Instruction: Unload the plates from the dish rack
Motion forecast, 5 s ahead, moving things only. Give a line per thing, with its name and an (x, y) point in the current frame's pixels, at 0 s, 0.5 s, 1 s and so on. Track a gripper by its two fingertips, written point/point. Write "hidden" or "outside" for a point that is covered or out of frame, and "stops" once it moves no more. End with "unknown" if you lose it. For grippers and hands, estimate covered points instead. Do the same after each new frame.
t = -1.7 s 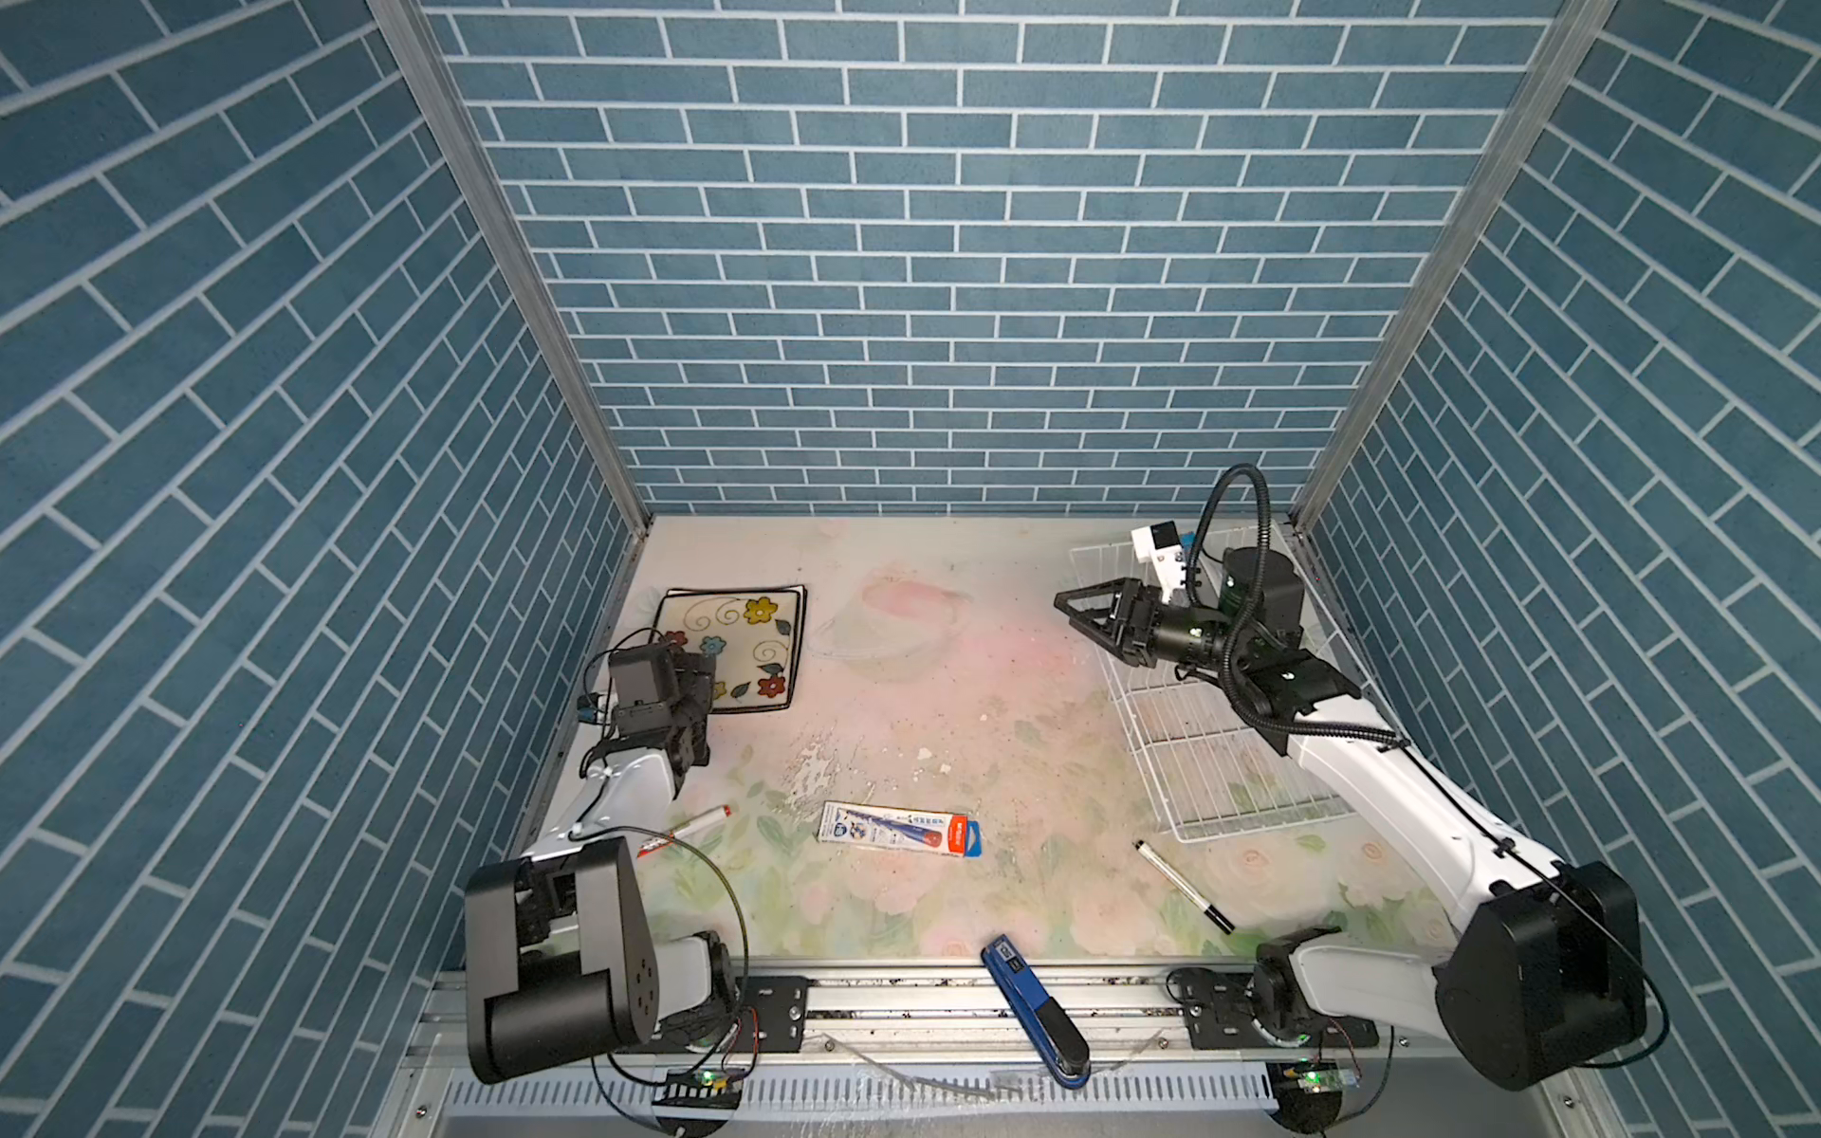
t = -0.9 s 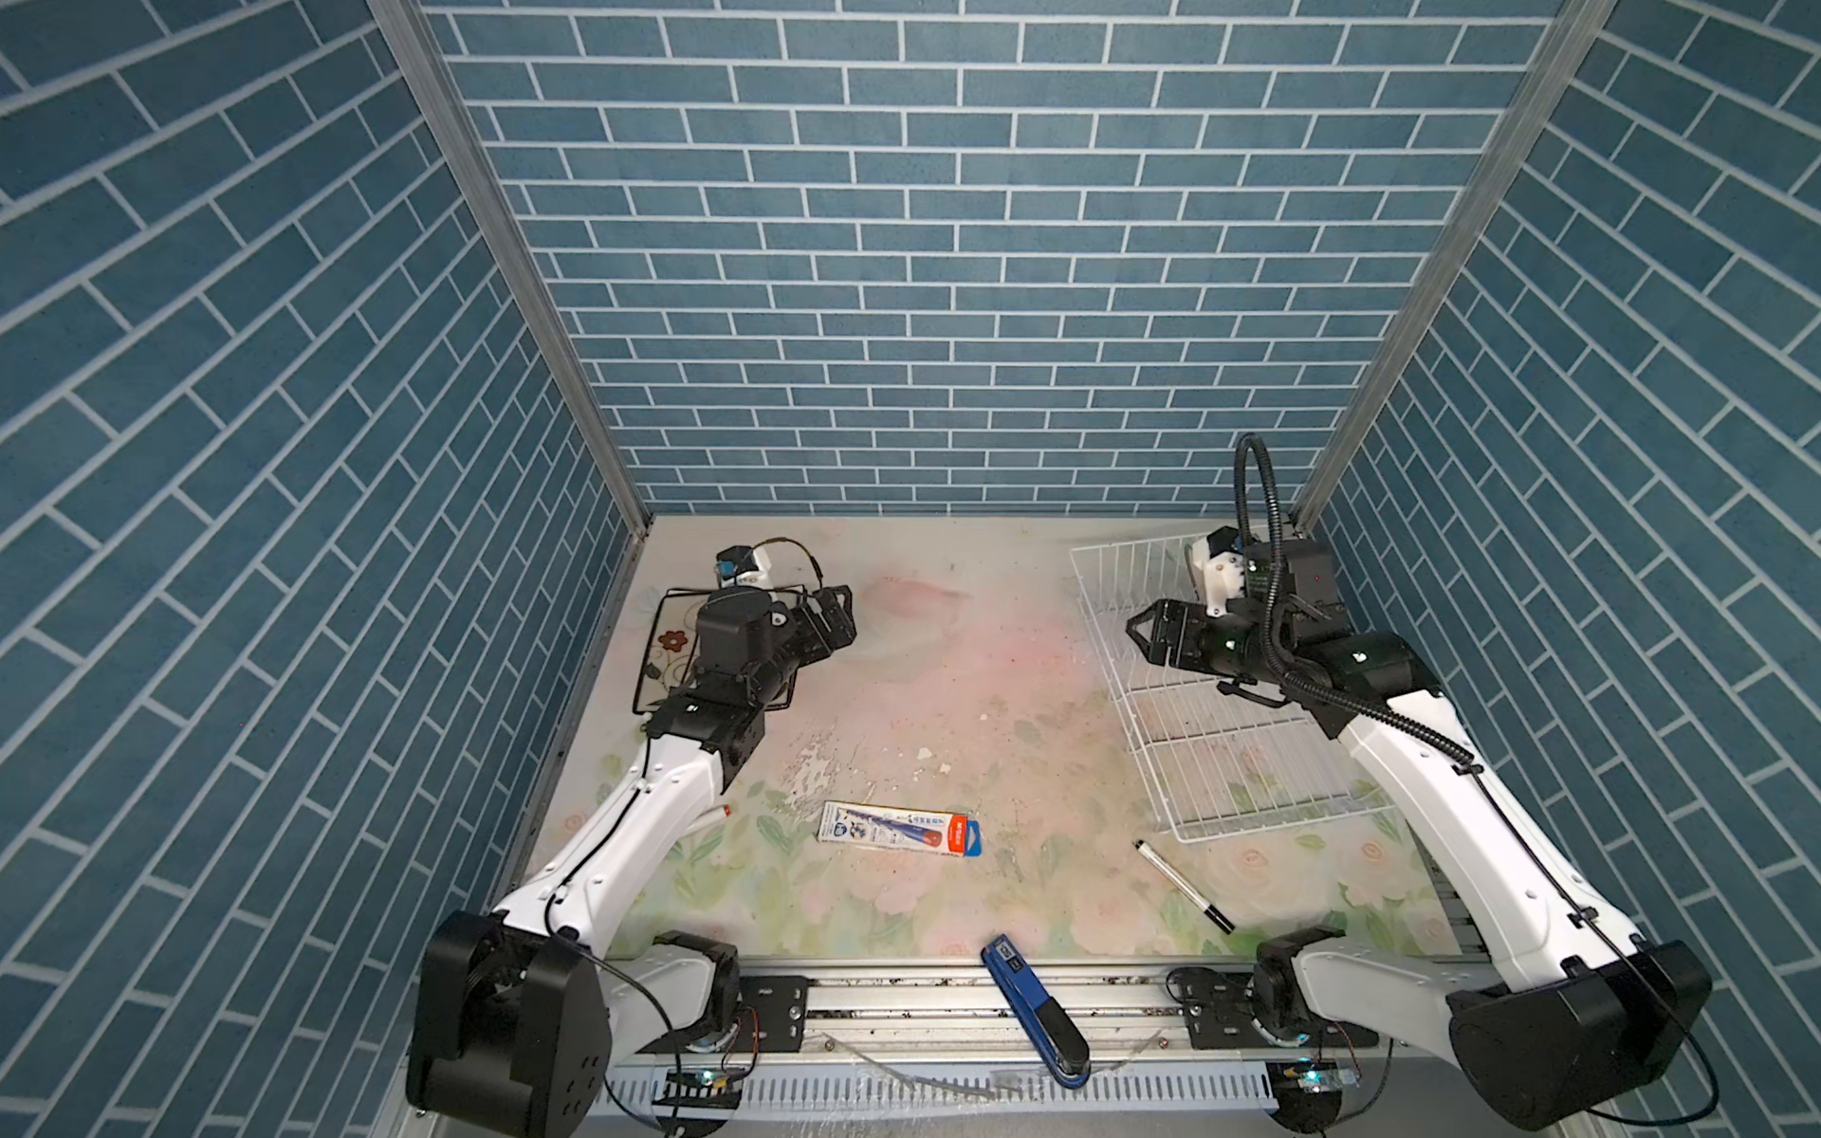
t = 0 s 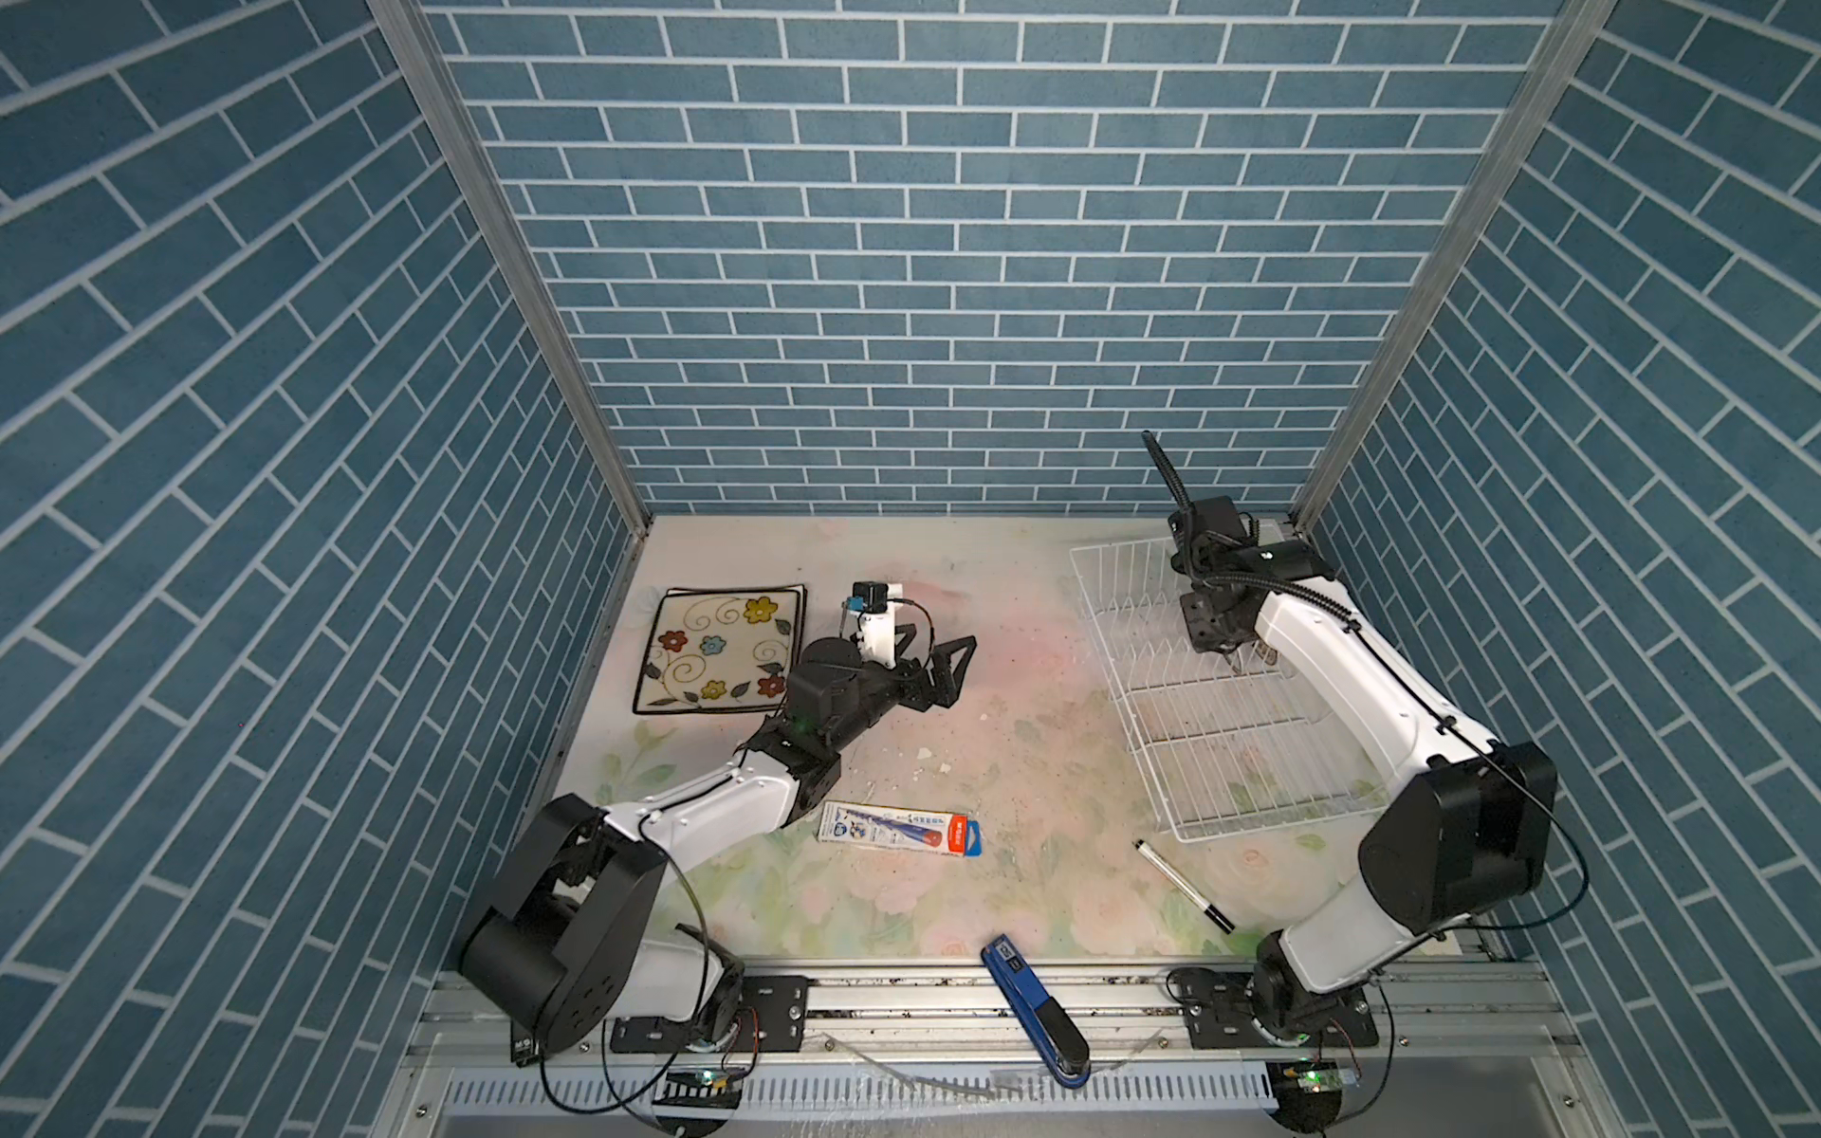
robot's left gripper: (917, 628)/(974, 642) (939, 635)/(993, 649) (945, 640)/(1000, 655) (950, 643)/(1003, 659) stops
robot's right gripper: (1215, 628)/(1264, 616) (1213, 615)/(1257, 599) (1215, 619)/(1244, 607) (1224, 614)/(1246, 603) (1227, 612)/(1242, 604) (1232, 610)/(1241, 605) (1233, 608)/(1240, 605) (1233, 608)/(1240, 605) (1234, 607)/(1241, 603) (1237, 599)/(1244, 596) (1242, 589)/(1249, 586)

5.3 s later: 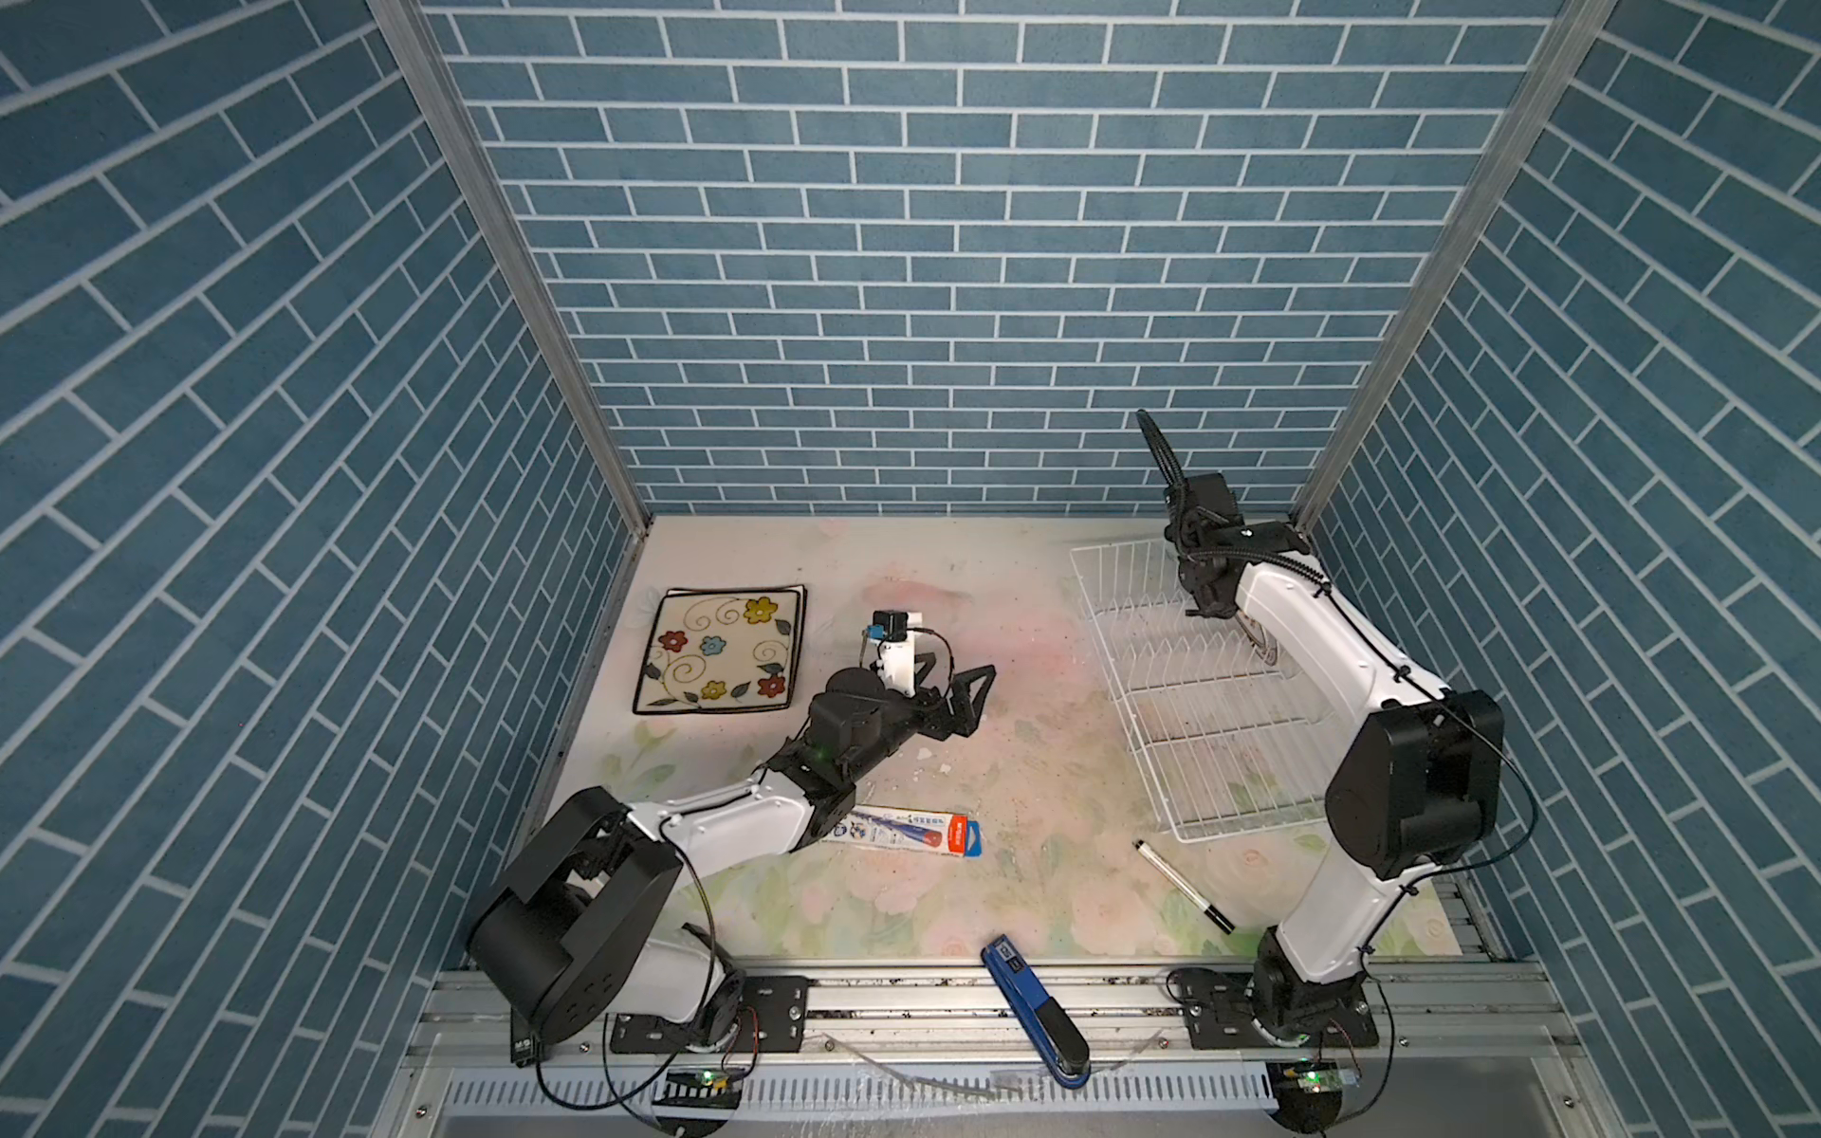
white plate with orange sunburst: (1232, 572) hidden hidden (1127, 612) (1100, 614) (1064, 619) (1047, 622) (1040, 625) (1027, 621) (993, 625) (962, 640)
robot's left gripper: (937, 658)/(993, 671) (930, 655)/(988, 667) (940, 647)/(998, 656) (954, 644)/(1005, 647) (954, 640)/(995, 634) (958, 632)/(986, 624) (972, 632)/(984, 627) (978, 628)/(982, 627) (973, 625)/(974, 624) (933, 627)/(935, 625) (909, 644)/(912, 642)
robot's right gripper: (1248, 582)/(1255, 579) (1242, 575)/(1249, 571) (1258, 569)/(1267, 567) (1189, 628)/(1196, 627) (1120, 641)/(1125, 643) (1090, 644)/(1093, 646) (1071, 651)/(1073, 653) (1065, 654)/(1068, 656) (1058, 648)/(1070, 659) (1063, 653)/(1085, 670) (1078, 663)/(1106, 678)

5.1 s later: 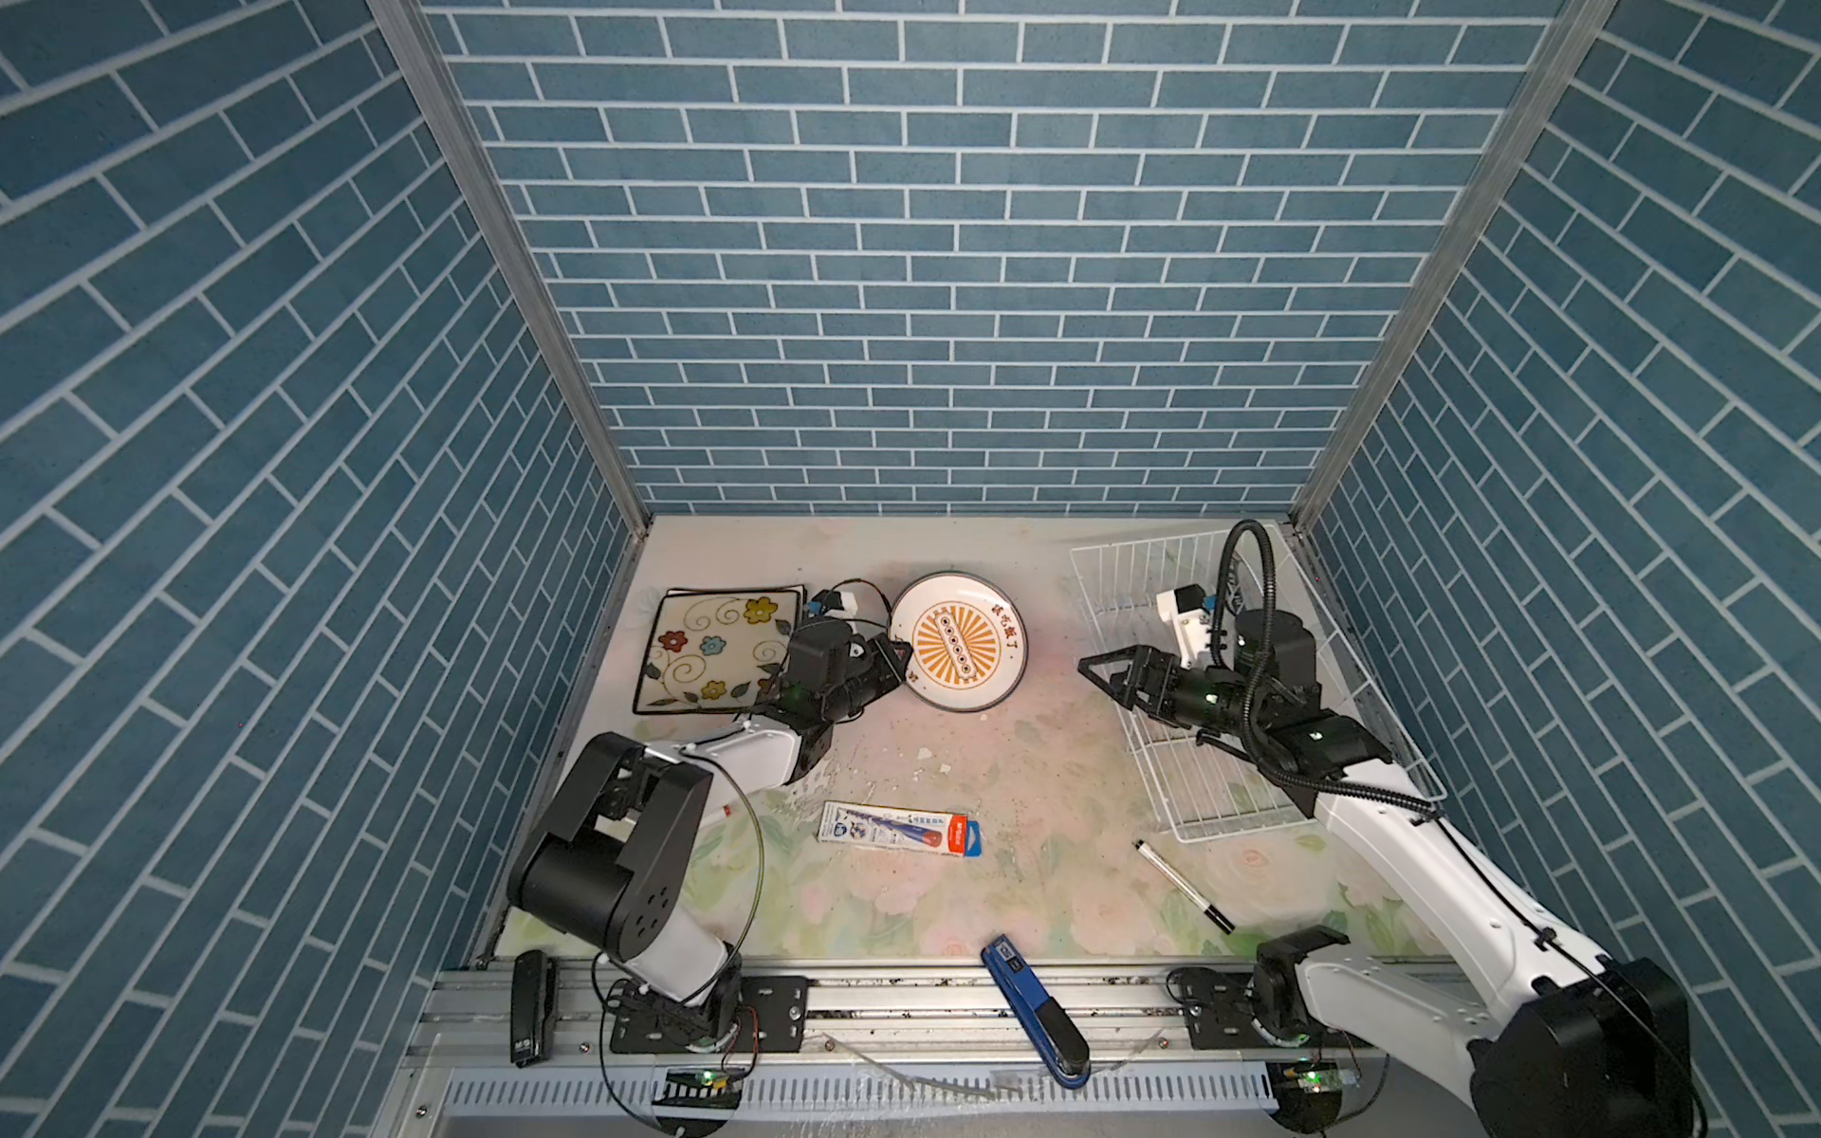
robot's left gripper: (907, 649)/(910, 647) (901, 664)/(904, 662) (895, 665)/(898, 663) (884, 674)/(889, 670) (872, 685)/(894, 665) (856, 696)/(892, 665) (847, 680)/(886, 651) (847, 673)/(887, 645) (863, 677)/(904, 651) stops
robot's right gripper: (1082, 665)/(1111, 679) (1097, 671)/(1131, 685) (1098, 674)/(1133, 688) (1100, 681)/(1136, 697) (1102, 682)/(1139, 696) (1108, 685)/(1148, 700) (1202, 669)/(1270, 676) (1236, 655)/(1305, 644) (1232, 628)/(1288, 612) (1238, 615)/(1289, 598) (1252, 612)/(1293, 598)

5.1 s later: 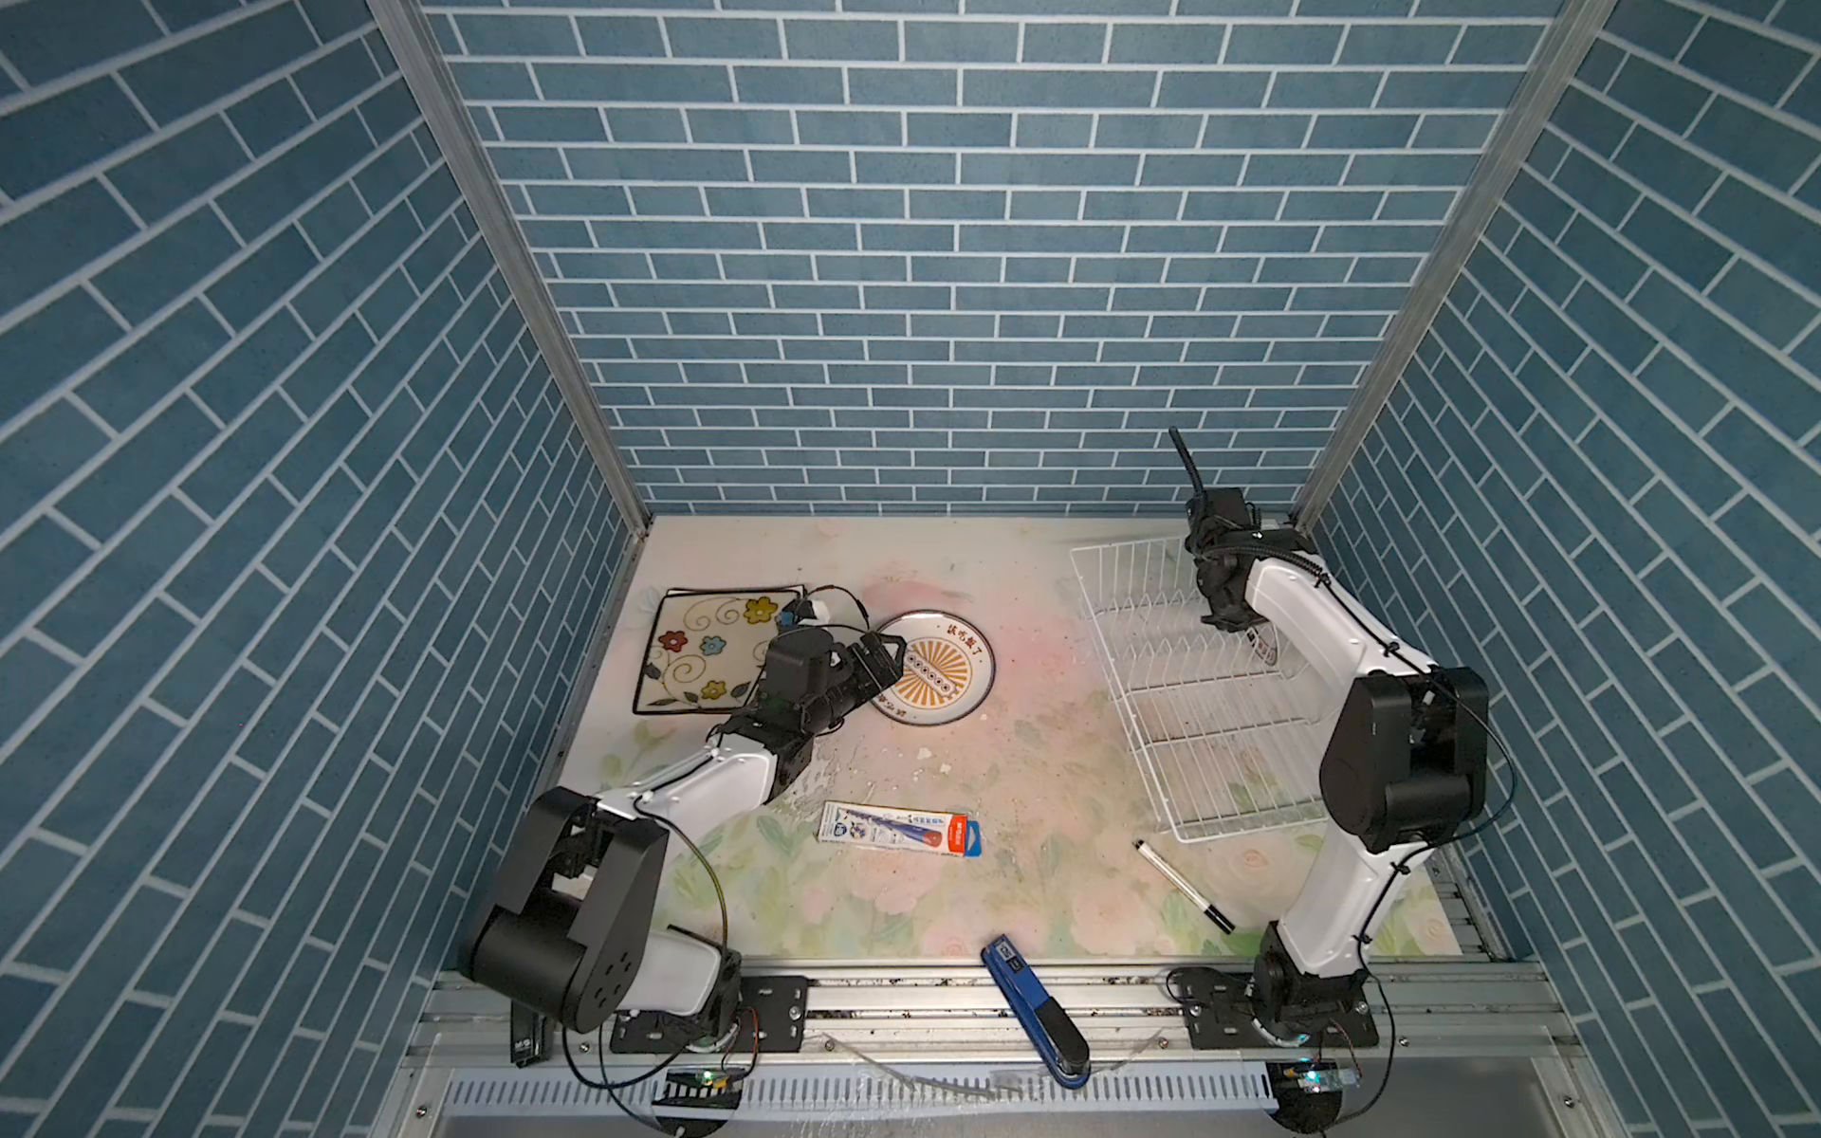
white plate with dark green rim: (1249, 603) (1249, 603) (1249, 603) (1249, 603) (1249, 603) (1249, 603) (1249, 601) (1249, 593) hidden (1246, 549) (1246, 540)
robot's right gripper: (1255, 612)/(1293, 599) (1256, 606)/(1278, 599) (1258, 605)/(1272, 600) (1265, 602)/(1272, 599) (1271, 600)/(1275, 598) (1272, 600)/(1276, 598) (1272, 599)/(1276, 597) (1272, 595)/(1276, 593) (1282, 582)/(1286, 580) (1298, 563)/(1303, 562) (1301, 553)/(1307, 553)

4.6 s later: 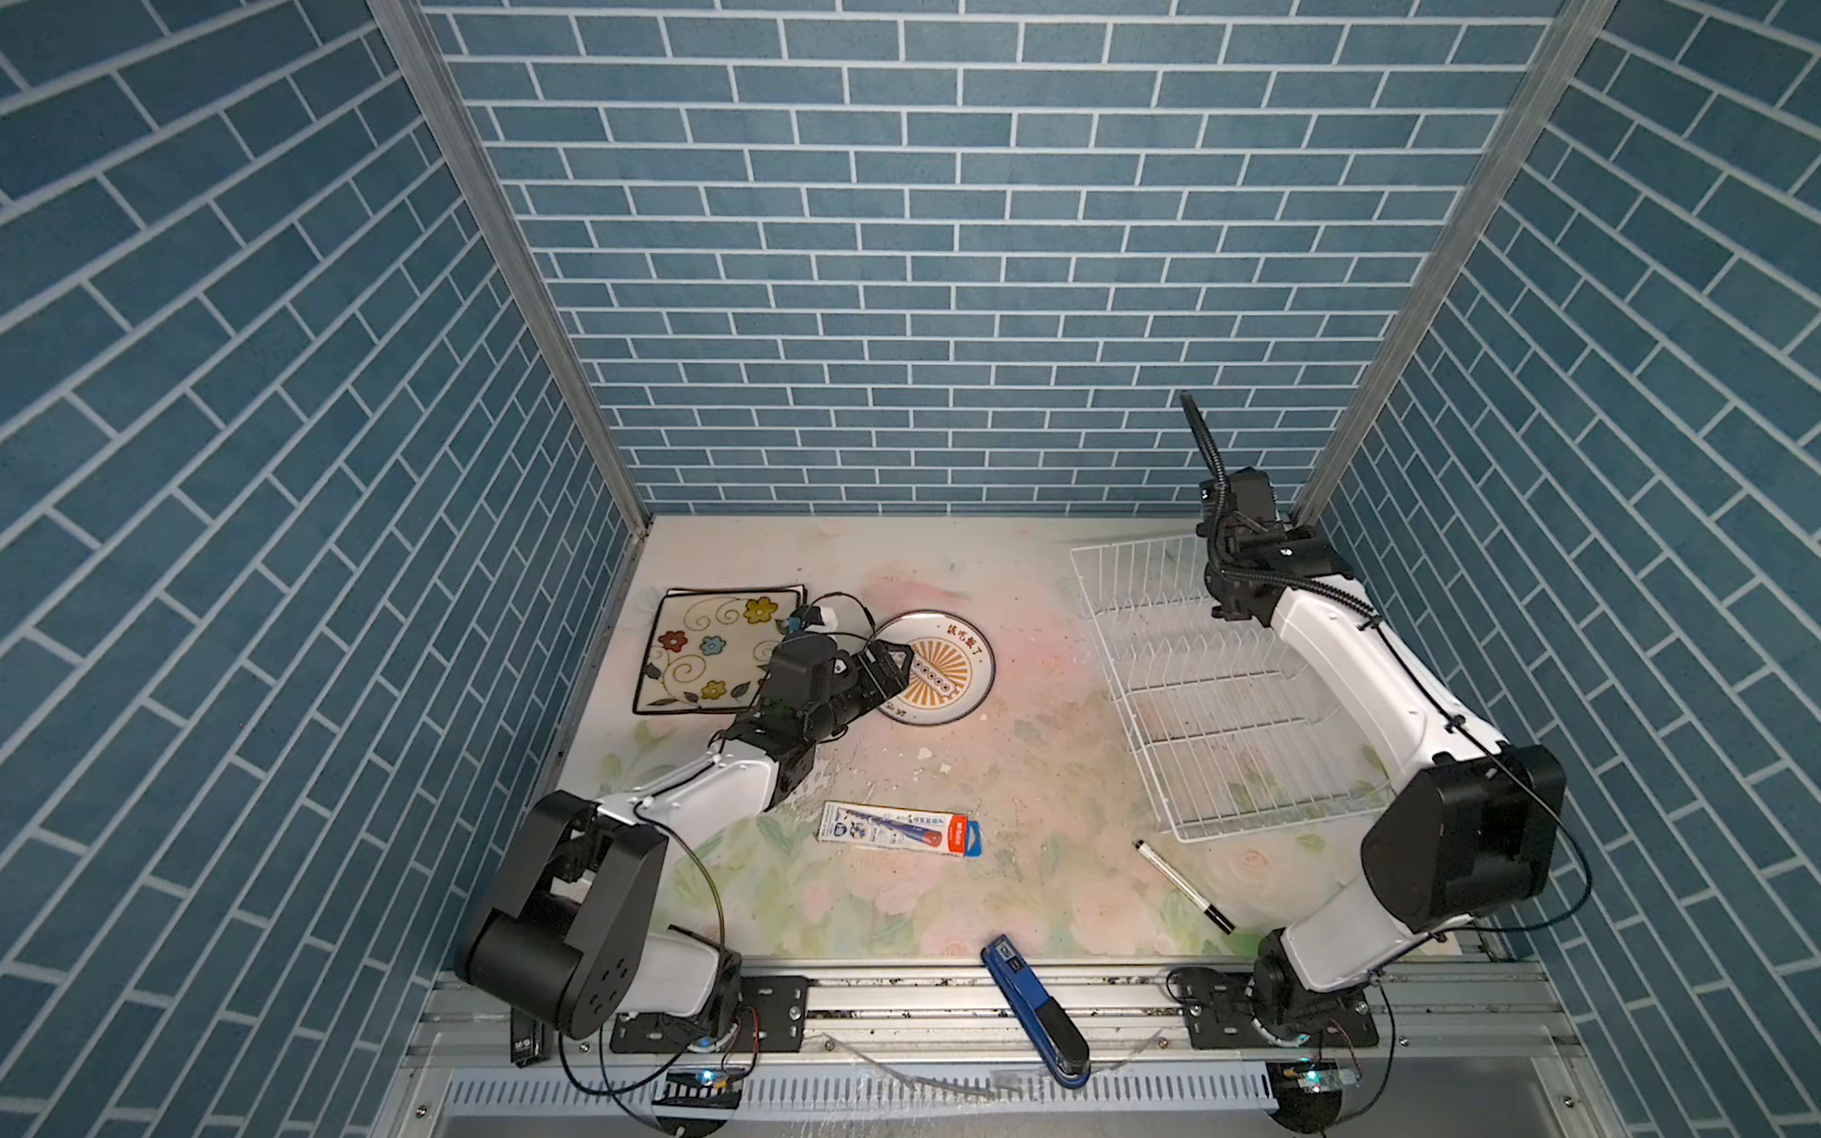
white plate with dark green rim: (1246, 549) (1246, 538) (1155, 563) (1077, 594) (1039, 606) (1012, 613) (990, 622) (974, 633) (970, 635) (952, 634) (929, 653)
robot's left gripper: (872, 677)/(911, 652) (868, 669)/(909, 645) (880, 662)/(920, 640) (895, 651)/(927, 629) (914, 658)/(936, 635) (916, 656)/(935, 634) (913, 653)/(931, 636) (917, 651)/(926, 641) (922, 640)/(923, 638) (910, 643)/(911, 641) (885, 658)/(886, 655)
robot's right gripper: (1299, 561)/(1304, 559) (1289, 563)/(1295, 562) (1201, 595)/(1206, 596) (1122, 623)/(1125, 625) (1078, 636)/(1080, 637) (1056, 639)/(1058, 641) (1029, 654)/(1031, 656) (1016, 663)/(1018, 665) (1011, 660)/(1013, 663) (1003, 641)/(1033, 664) (1021, 640)/(1060, 660)

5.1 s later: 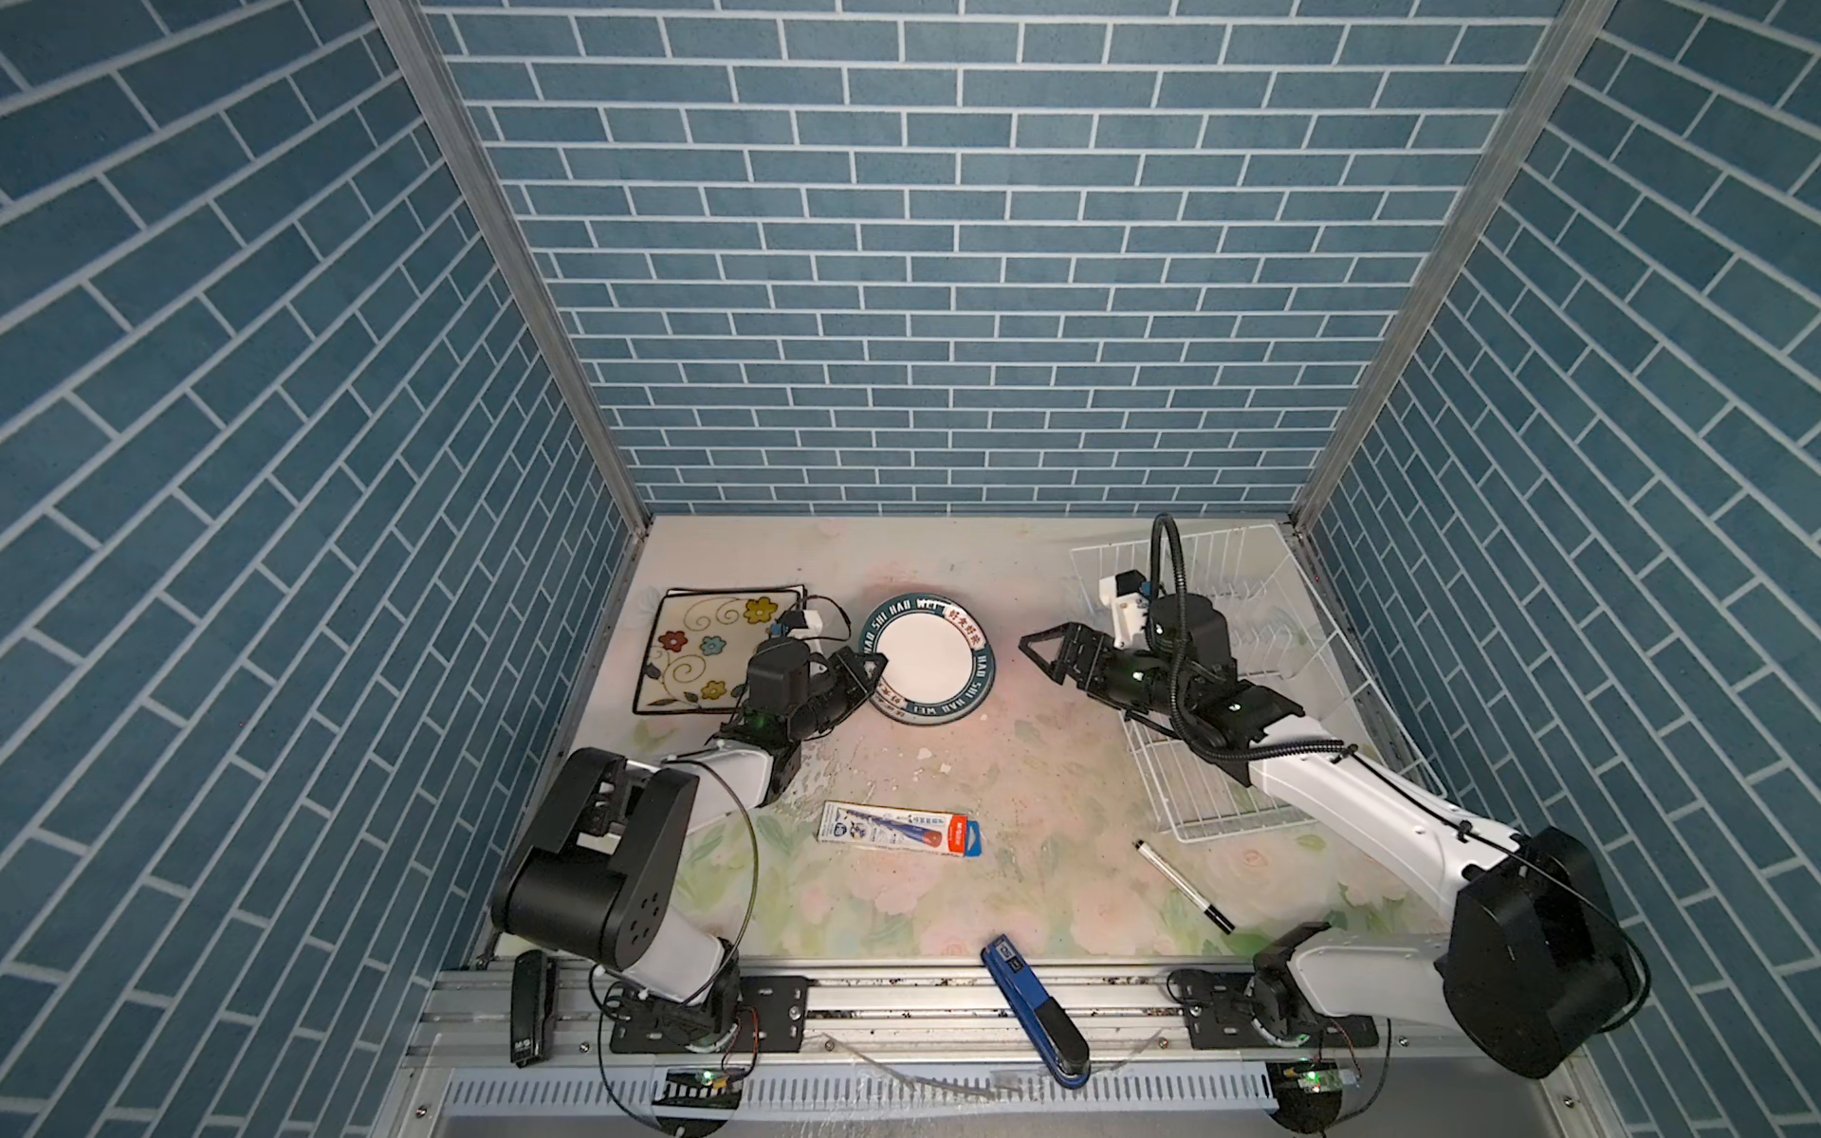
robot's left gripper: (882, 661)/(885, 659) (878, 657)/(880, 655) (881, 656)/(884, 654) (883, 662)/(885, 660) (885, 663)/(887, 661) (881, 665)/(887, 660) (865, 676)/(889, 657) (864, 674)/(892, 653) (866, 673)/(899, 650) (858, 676)/(900, 651) (821, 634)/(880, 618)
robot's right gripper: (1021, 644)/(1061, 664) (1023, 653)/(1065, 671) (1026, 657)/(1069, 673) (1025, 661)/(1069, 676) (1025, 662)/(1068, 677) (1024, 663)/(1068, 676) (1025, 665)/(1069, 678) (1026, 668)/(1071, 682) (1026, 667)/(1071, 679) (1027, 666)/(1073, 678) (1074, 657)/(1132, 660)

